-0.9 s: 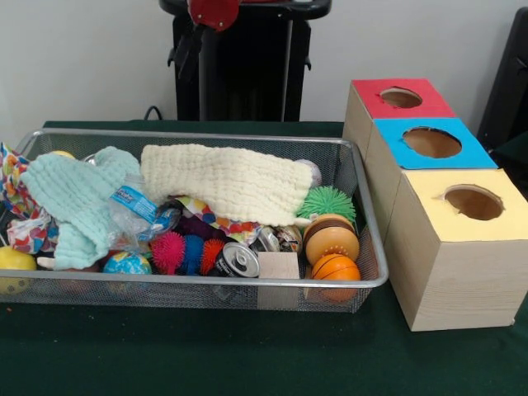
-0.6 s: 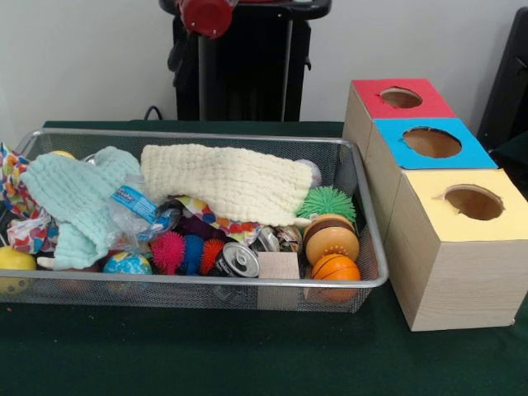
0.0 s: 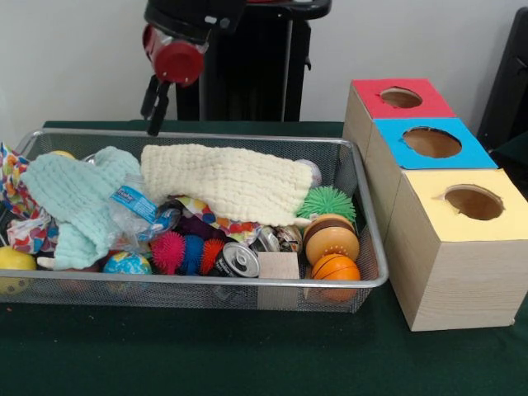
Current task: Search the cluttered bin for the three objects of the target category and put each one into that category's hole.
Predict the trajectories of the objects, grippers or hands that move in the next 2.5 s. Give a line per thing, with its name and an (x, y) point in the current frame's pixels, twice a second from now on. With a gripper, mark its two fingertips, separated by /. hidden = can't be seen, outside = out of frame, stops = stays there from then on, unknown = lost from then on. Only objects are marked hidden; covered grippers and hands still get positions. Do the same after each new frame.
crushed clear plastic bottle: (132, 214) (131, 214) (126, 214) (123, 213) (136, 204) (151, 210)
gripper: (146, 129)/(140, 115) (129, 174)/(122, 159) (103, 201)/(99, 193) (97, 202)/(97, 202) (99, 197)/(99, 197) (130, 161)/(127, 155)

